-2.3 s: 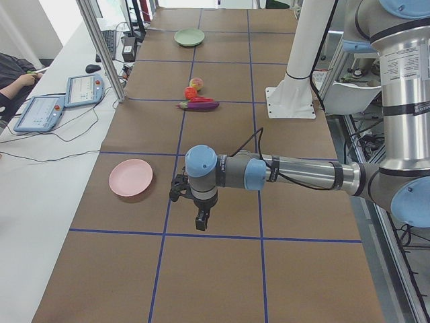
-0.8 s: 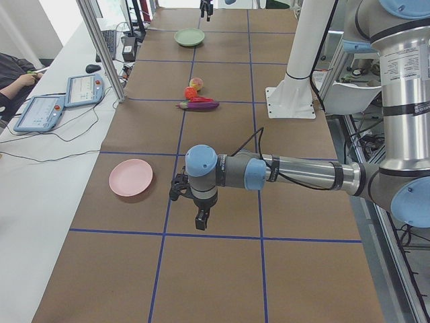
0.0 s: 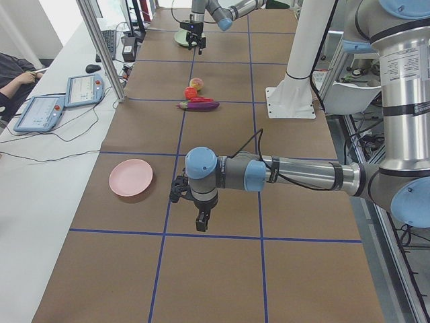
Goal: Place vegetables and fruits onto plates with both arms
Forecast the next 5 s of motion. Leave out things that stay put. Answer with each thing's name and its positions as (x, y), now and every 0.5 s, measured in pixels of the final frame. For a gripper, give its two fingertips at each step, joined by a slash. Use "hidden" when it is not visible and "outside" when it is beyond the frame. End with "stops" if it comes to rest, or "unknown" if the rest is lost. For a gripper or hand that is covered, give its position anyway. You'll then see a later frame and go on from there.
yellow-pink peach: (196, 84) (196, 84) (196, 84) (196, 84) (196, 84) (194, 74) (191, 58) (188, 42) (189, 35) (193, 35) (197, 34)
robot's right gripper: (200, 57)/(191, 52) (196, 76)/(187, 69) (199, 83)/(189, 76) (201, 86)/(191, 79) (201, 89)/(191, 81) (199, 88)/(192, 81) (192, 74)/(187, 68) (186, 48)/(183, 43) (194, 36)/(191, 31) (195, 36)/(191, 31) (187, 36)/(183, 31)

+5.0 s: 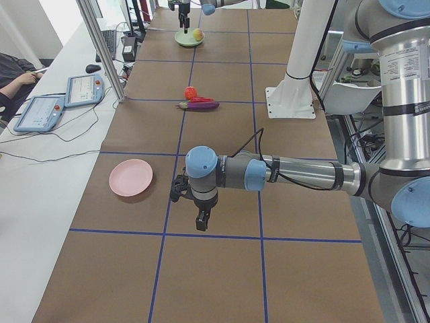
round red fruit: (190, 93) (190, 93) (190, 93) (190, 93) (190, 93) (190, 93) (190, 93) (190, 93) (190, 93) (190, 93) (183, 74)
robot's right gripper: (187, 37)/(182, 31) (189, 56)/(184, 52) (192, 82)/(188, 75) (195, 92)/(191, 84) (195, 94)/(190, 85) (194, 95)/(190, 85) (193, 96)/(189, 86) (193, 97)/(189, 87) (193, 97)/(188, 88) (192, 97)/(188, 90) (185, 81)/(182, 75)

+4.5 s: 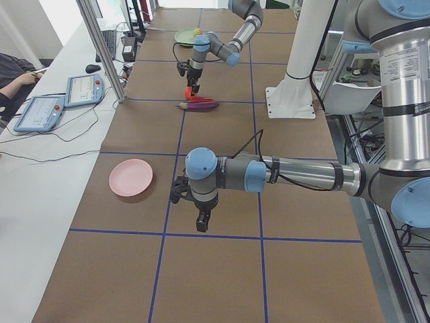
round red fruit: (190, 93) (182, 73) (181, 56) (183, 39) (184, 28) (184, 31) stops
robot's left gripper: (205, 228)/(212, 206) (205, 228)/(212, 206) (205, 228)/(212, 205) (205, 228)/(212, 205) (204, 227)/(211, 205) (188, 213)/(197, 192) (166, 185)/(177, 166) (180, 141)/(187, 125) (196, 117)/(198, 104) (208, 111)/(207, 100) (213, 111)/(213, 102)
robot's right gripper: (192, 97)/(188, 89) (184, 80)/(181, 74) (180, 52)/(176, 46) (184, 33)/(183, 27) (186, 31)/(185, 24) (187, 18)/(188, 12) (204, 8)/(205, 2) (209, 7)/(209, 2) stops

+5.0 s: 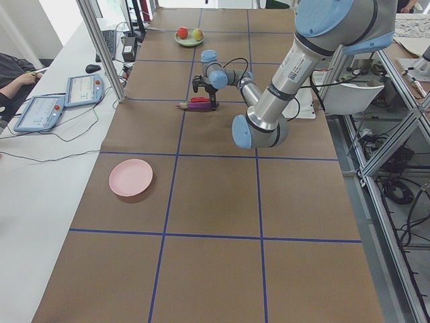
purple eggplant: (199, 106) (199, 106) (182, 115) (166, 125) (147, 140) (123, 165) (115, 175) stops
robot's left gripper: (214, 111)/(213, 102) (214, 111)/(214, 104) (209, 108)/(209, 104) (192, 118)/(191, 113) (160, 151)/(161, 147) (135, 179)/(136, 174) (132, 168)/(136, 157) (167, 134)/(170, 122) (197, 107)/(197, 96) (206, 102)/(204, 92) (203, 105)/(201, 96)

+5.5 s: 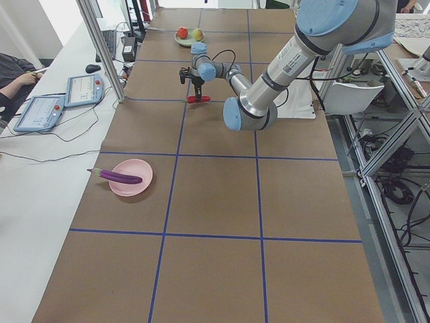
red chili pepper: (198, 99) (166, 119) (139, 143) (130, 168) (140, 171) hidden hidden hidden hidden (140, 171) (140, 171)
robot's left gripper: (197, 102)/(196, 98) (171, 110)/(172, 107) (137, 148)/(140, 144) (121, 172)/(129, 166) (124, 171)/(136, 159) (129, 191)/(141, 174) (147, 201)/(157, 180) (185, 219)/(192, 196) (201, 228)/(208, 204) (205, 232)/(211, 208) (208, 235)/(213, 210)

